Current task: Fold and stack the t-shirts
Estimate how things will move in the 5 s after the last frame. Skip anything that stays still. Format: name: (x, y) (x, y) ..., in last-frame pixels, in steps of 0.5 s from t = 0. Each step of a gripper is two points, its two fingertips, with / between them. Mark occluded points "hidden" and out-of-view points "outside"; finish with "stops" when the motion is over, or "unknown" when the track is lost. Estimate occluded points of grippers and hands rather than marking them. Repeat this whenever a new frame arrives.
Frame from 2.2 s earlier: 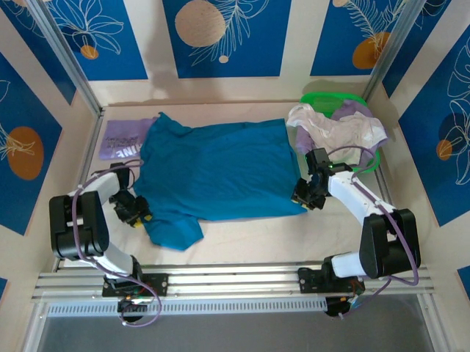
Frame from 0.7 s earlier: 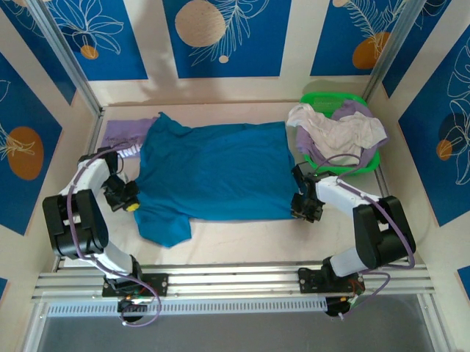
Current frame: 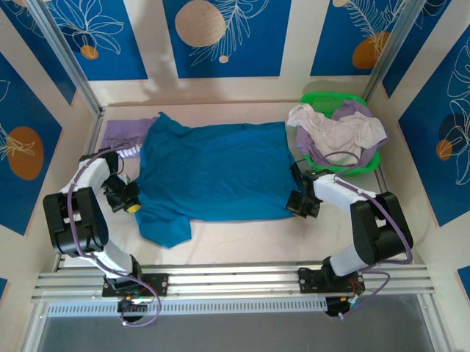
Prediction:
robot's left gripper: (137, 209)/(137, 209) (136, 211)/(136, 211) (140, 212)/(140, 212) (138, 196)/(139, 196) (137, 189)/(137, 189) (135, 182)/(135, 182) (128, 183)/(136, 177) (133, 206)/(141, 200) (137, 210)/(143, 205) (141, 214)/(145, 211) (142, 206)/(142, 206)
robot's right gripper: (298, 213)/(298, 213) (298, 221)/(298, 221) (299, 228)/(300, 228) (300, 210)/(301, 210) (300, 197)/(301, 197) (297, 186)/(298, 186) (282, 181)/(293, 184) (235, 202)/(246, 202) (191, 213)/(200, 212) (181, 218)/(189, 217) (183, 216)/(183, 216)

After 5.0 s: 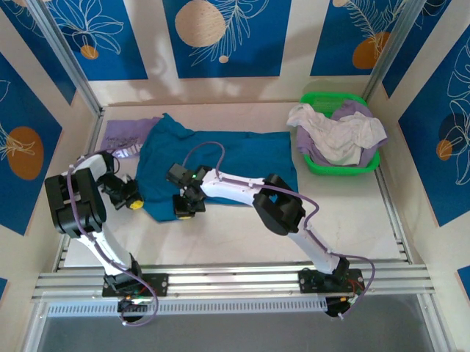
robot's left gripper: (142, 206)/(142, 206) (142, 181)/(142, 181) (151, 161)/(151, 161) (153, 152)/(158, 147) (156, 174)/(163, 169) (158, 175)/(161, 173) (159, 163)/(159, 163) (165, 152)/(167, 150) (172, 150)/(177, 145) (195, 169)/(201, 164) (186, 155)/(193, 150)
robot's right gripper: (183, 216)/(183, 216) (184, 196)/(185, 196) (185, 165)/(186, 165) (195, 154)/(203, 156) (209, 162)/(218, 164) (226, 168)/(235, 170) (234, 178)/(242, 181) (236, 179)/(245, 181) (257, 179)/(267, 181) (262, 182)/(271, 185) (266, 178)/(276, 180)

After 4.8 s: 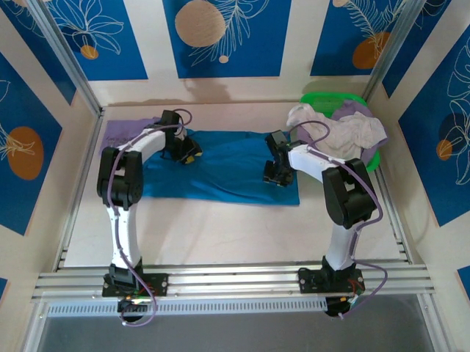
teal t-shirt: (212, 164) (212, 166) (212, 167) (212, 174) (214, 183) (214, 183) (217, 189) (217, 190) (216, 192) (217, 197) (217, 197)
robot's left gripper: (194, 159)/(200, 155) (153, 171)/(161, 165) (149, 193)/(157, 187) (146, 209)/(155, 202) (147, 199)/(157, 192) (152, 207)/(161, 199) (147, 207)/(157, 199) (151, 207)/(161, 199) (151, 213)/(161, 205) (150, 202)/(160, 194) (159, 210)/(169, 201)
robot's right gripper: (268, 181)/(277, 183) (256, 186)/(265, 188) (256, 192)/(265, 195) (260, 212)/(269, 215) (264, 209)/(273, 212) (265, 212)/(274, 215) (269, 215)/(278, 218) (258, 213)/(267, 216) (258, 218)/(267, 221) (259, 214)/(268, 217) (255, 217)/(264, 219)

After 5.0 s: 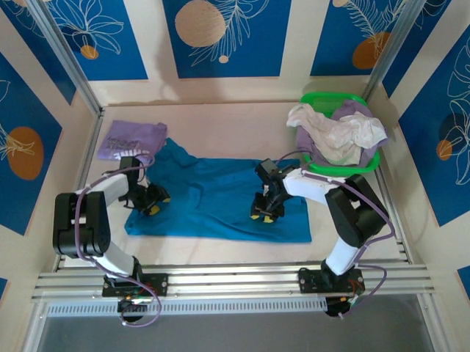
robot's left gripper: (159, 210)/(169, 202) (158, 212)/(167, 204) (155, 168)/(163, 160) (163, 144)/(169, 139) (171, 144)/(174, 142) (173, 142)/(173, 142) (172, 141)/(175, 138) (171, 144)/(175, 141) (173, 144)/(173, 143) (171, 145)/(174, 143) (169, 142)/(172, 140)
robot's right gripper: (255, 217)/(264, 219) (256, 222)/(265, 224) (262, 193)/(271, 195) (264, 185)/(273, 188) (267, 180)/(275, 182) (272, 179)/(281, 182) (272, 177)/(281, 180) (275, 176)/(284, 178) stops

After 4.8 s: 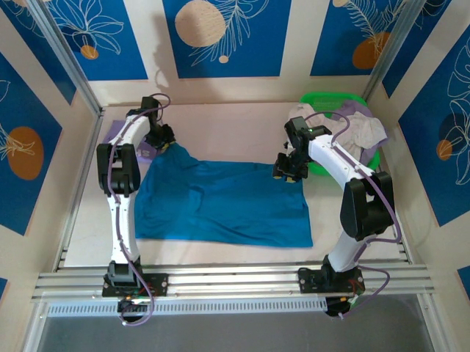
robot's left gripper: (170, 145)/(173, 143) (169, 144)/(173, 142) (172, 141)/(172, 141) (168, 127)/(168, 127) (169, 137)/(169, 137) (167, 136)/(167, 136) (158, 139)/(158, 139) (154, 173)/(154, 173) (153, 180)/(154, 180) stops
robot's right gripper: (277, 177)/(286, 180) (278, 176)/(287, 178) (279, 174)/(288, 176) (279, 165)/(287, 166) (278, 166)/(284, 165) (280, 166)/(281, 166) (285, 172)/(286, 172) (276, 186)/(284, 186) (283, 182)/(292, 181) (284, 177)/(289, 177) (287, 175)/(288, 175)

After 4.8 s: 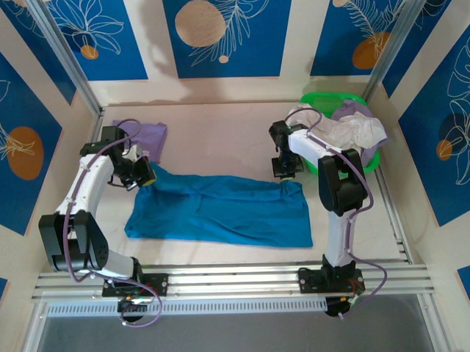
robot's left gripper: (153, 180)/(153, 180) (152, 156)/(152, 156) (149, 132)/(149, 132) (151, 152)/(151, 152) (147, 166)/(147, 166) (151, 200)/(151, 200) (154, 185)/(154, 185) (156, 170)/(156, 170) stops
robot's right gripper: (286, 178)/(287, 178) (290, 158)/(291, 158) (298, 153)/(298, 153) (304, 171)/(305, 171) (307, 192)/(307, 192) (302, 205)/(309, 207) (259, 197)/(270, 196) (192, 206)/(199, 203) (168, 203)/(176, 200) (171, 203)/(179, 200) (176, 201)/(178, 201)

